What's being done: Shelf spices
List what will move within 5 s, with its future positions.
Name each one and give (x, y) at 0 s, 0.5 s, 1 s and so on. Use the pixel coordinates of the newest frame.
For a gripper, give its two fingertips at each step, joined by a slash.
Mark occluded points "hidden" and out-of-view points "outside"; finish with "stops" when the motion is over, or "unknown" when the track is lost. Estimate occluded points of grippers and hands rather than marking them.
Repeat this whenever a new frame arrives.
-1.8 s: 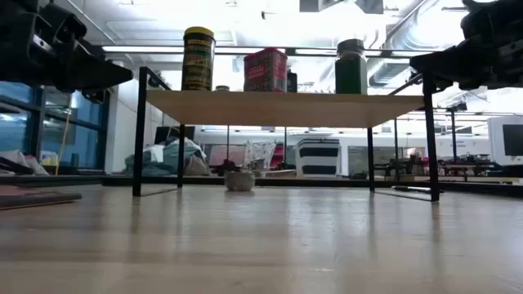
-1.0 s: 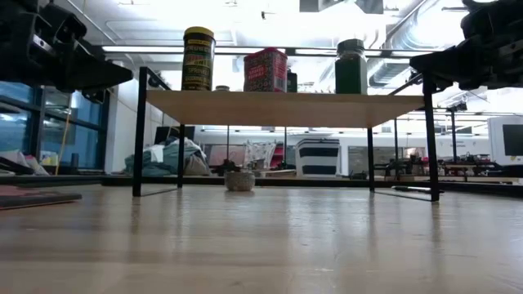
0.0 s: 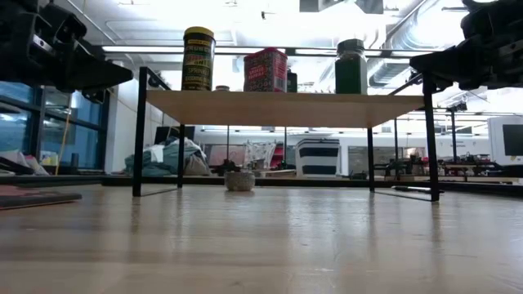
wooden shelf with black metal frame: (285, 132) (285, 132) (285, 132) (285, 132) (285, 132) (285, 132) (285, 132) (285, 132) (285, 132) (295, 132) (303, 132)
dark spice jar with yellow lid: (198, 62) (198, 62) (198, 62) (198, 62) (198, 62) (198, 62) (198, 62) (198, 62) (198, 62) (206, 62) (212, 61)
red smoked paprika tin: (266, 73) (266, 73) (266, 73) (266, 73) (266, 73) (266, 73) (266, 73) (266, 73) (266, 73) (272, 73) (279, 72)
glass oregano jar with green lid: (351, 70) (351, 70) (351, 70) (351, 70) (351, 70) (351, 70) (351, 70) (351, 70) (351, 70) (358, 69) (365, 69)
green rectangular spice tin: (284, 94) (284, 94) (284, 94) (284, 94) (284, 94) (284, 94) (284, 94) (284, 94) (284, 94) (290, 94) (296, 94)
robot's left gripper: (131, 75)/(131, 75) (131, 75)/(131, 75) (131, 75)/(131, 75) (131, 75)/(131, 75) (131, 74)/(131, 74) outside outside (177, 65)/(177, 65) (191, 118)/(191, 118) (199, 132)/(199, 132) (201, 122)/(201, 122)
robot's right gripper: (411, 63)/(411, 63) (411, 63)/(411, 63) (414, 26)/(414, 26) outside outside outside (438, 31)/(438, 31) (425, 79)/(425, 79) (418, 83)/(418, 83) (419, 85)/(419, 85) (414, 78)/(414, 78)

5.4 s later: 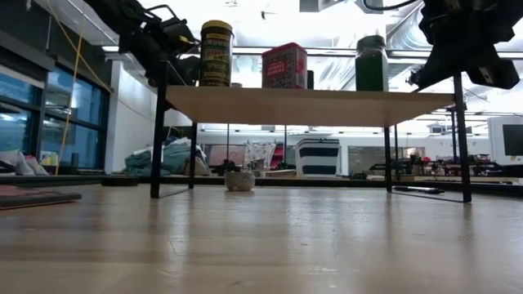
wooden shelf with black metal frame: (309, 131) (314, 127) (314, 127) (318, 122) (312, 114) (306, 111) (306, 111) (301, 111) (279, 110) (257, 109) (259, 109)
dark spice jar with yellow lid: (216, 57) (219, 47) (220, 47) (234, 34) (261, 12) (288, 0) hidden hidden hidden (306, 2) (308, 2)
red smoked paprika tin: (284, 69) (290, 64) (291, 64) (303, 61) (321, 53) (342, 43) (356, 35) (368, 29) hidden hidden hidden
glass oregano jar with green lid: (371, 67) (378, 65) (378, 65) (383, 66) (386, 67) (388, 66) (392, 65) (395, 64) hidden hidden hidden
small jar with metal lid: (235, 100) (233, 96) (233, 96) hidden hidden hidden hidden hidden hidden (212, 57) (213, 57)
robot's left gripper: (201, 119)/(201, 119) (190, 124)/(190, 124) (191, 124)/(191, 124) (188, 123)/(188, 123) (163, 117)/(163, 117) (190, 82)/(190, 82) (197, 88)/(197, 88) (192, 99)/(192, 99) (173, 120)/(173, 120) (200, 115)/(200, 115) (204, 116)/(204, 116)
robot's right gripper: (422, 87)/(422, 87) (472, 87)/(472, 87) (472, 79)/(472, 79) (472, 85)/(472, 85) (449, 86)/(449, 86) (407, 70)/(407, 70) (467, 85)/(467, 85) (462, 125)/(462, 125) (404, 117)/(404, 117) (340, 113)/(340, 113) (390, 94)/(390, 94)

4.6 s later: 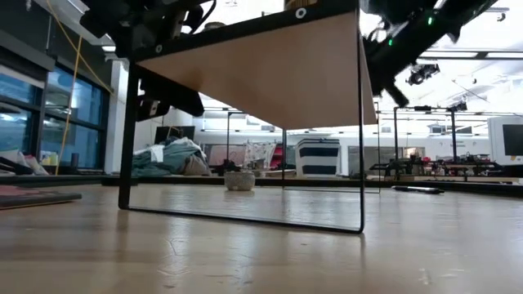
wooden shelf with black metal frame: (258, 109) (259, 109) (268, 109) (295, 108) (315, 108) stops
dark spice jar with yellow lid: (307, 2) (308, 2) (317, 4) (341, 7) (357, 7) stops
small jar with metal lid: (212, 57) (213, 57) (223, 57) (246, 55) (259, 52) stops
robot's left gripper: (201, 114)/(201, 114) (206, 118)/(206, 118) (208, 121)/(208, 121) (228, 130)/(228, 130) (218, 96)/(218, 96) outside outside outside outside (241, 21)/(266, 3) (246, 45)/(280, 26)
robot's right gripper: (338, 99)/(338, 99) (398, 110)/(398, 110) (367, 129)/(367, 129) (341, 119)/(341, 119) (359, 63)/(359, 63) outside outside outside outside outside outside

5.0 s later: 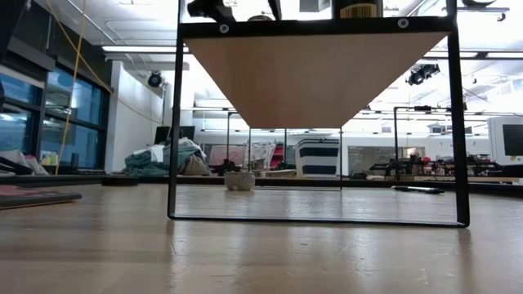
green rectangular spice tin: hidden hidden hidden hidden (177, 2) (134, 69) (124, 140) (124, 156) (125, 161) stops
robot's left gripper: (246, 45)/(280, 26) (244, 53)/(280, 37) (247, 69)/(284, 52) (254, 81)/(284, 68) (200, 10)/(209, 4) (125, 78)/(135, 77) (130, 146)/(145, 144) (131, 140)/(159, 132) (171, 83)/(198, 72) (189, 53)/(216, 39) (190, 53)/(217, 38)
robot's right gripper: outside outside outside outside outside outside outside outside outside (299, 28)/(309, 41) (298, 67)/(311, 76)

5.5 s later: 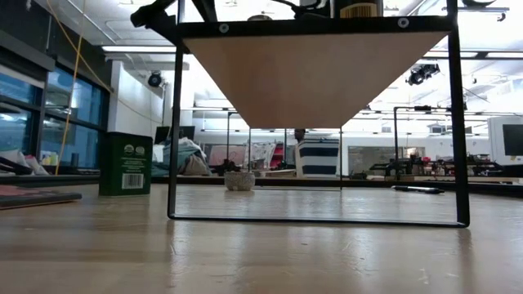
glass oregano jar with green lid: hidden (401, 28) (480, 91) (506, 148) (507, 156) stops
robot's left gripper: (190, 53)/(217, 37) (191, 53)/(218, 37) (197, 51)/(224, 34) (197, 51)/(224, 33) (197, 51)/(224, 33) (201, 50)/(227, 31) (205, 47)/(231, 27) stops
robot's right gripper: (311, 84)/(319, 87) (404, 17)/(409, 29) (505, 101)/(512, 112) (504, 133)/(504, 146) outside (440, 0)/(415, 26) (348, 9)/(322, 25) (340, 27)/(308, 42) (337, 56)/(306, 69) (367, 53)/(351, 63) (478, 31)/(470, 46)

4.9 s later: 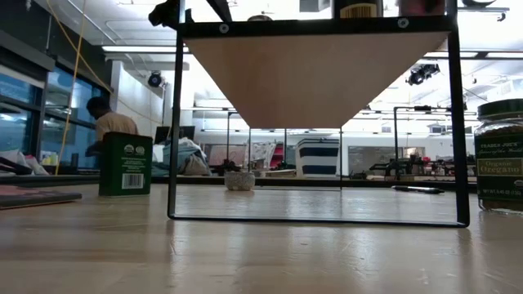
dark spice jar with yellow lid: (357, 7) (357, 7) (357, 7) (357, 7) (357, 7) (357, 7) (373, 9) (412, 17) (433, 69) (442, 152) (444, 162)
robot's right gripper: (436, 16)/(428, 32) outside outside (477, 3)/(480, 34) outside/(386, 7) outside/(367, 2) outside/(341, 27) outside/(390, 8) (427, 102)/(447, 105) (422, 147)/(447, 151) (410, 120)/(436, 122)

